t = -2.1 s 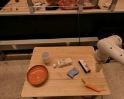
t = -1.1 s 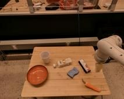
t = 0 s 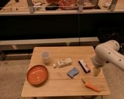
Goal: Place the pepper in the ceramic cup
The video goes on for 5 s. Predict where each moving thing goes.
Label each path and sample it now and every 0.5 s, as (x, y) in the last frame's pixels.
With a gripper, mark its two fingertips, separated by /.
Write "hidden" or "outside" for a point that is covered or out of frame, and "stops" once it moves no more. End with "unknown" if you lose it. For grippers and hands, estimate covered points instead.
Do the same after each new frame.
robot's right gripper: (94, 76)/(90, 62) (92, 82)/(88, 67) (92, 86)/(87, 71) (93, 91)/(86, 76) (92, 94)/(85, 79) (91, 97)/(85, 82) (91, 98)/(84, 83) (90, 98)/(83, 83) (89, 98)/(83, 84) (88, 96)/(83, 85) (86, 90)/(85, 88)

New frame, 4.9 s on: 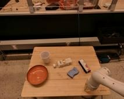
orange pepper: (91, 85) (92, 82) (91, 79) (89, 76) (87, 73) (83, 70) (78, 68) hidden hidden hidden hidden
robot's right gripper: (86, 92)/(85, 89) (86, 88)/(85, 86) (86, 84)/(85, 83) (84, 81)/(84, 80) (83, 78)/(82, 76) (78, 76)/(77, 74) (73, 74)/(73, 72) (70, 70)/(69, 69) (67, 67)/(66, 66) (64, 64)/(63, 63) (63, 65)/(59, 58)

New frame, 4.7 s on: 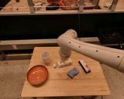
orange pepper: hidden hidden (64, 60) (66, 70) (66, 73) stops
robot's right gripper: (63, 64)/(61, 61) (62, 65)/(56, 56) (60, 64)/(54, 54) (56, 60)/(54, 56) (60, 67)/(53, 57) (60, 67)/(52, 57) (63, 69)/(54, 59) (65, 70)/(56, 61) (68, 73)/(59, 63) (69, 76)/(60, 66) (72, 77)/(62, 67)

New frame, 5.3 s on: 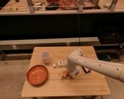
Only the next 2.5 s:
blue sponge: (73, 73) (73, 73) (73, 73) (73, 73) (73, 73) (78, 73)
robot's right gripper: (72, 78)/(62, 68) (73, 79)/(62, 70) (73, 80)/(63, 72) (73, 80)/(63, 72) (72, 80)/(64, 74) (69, 78)/(67, 77)

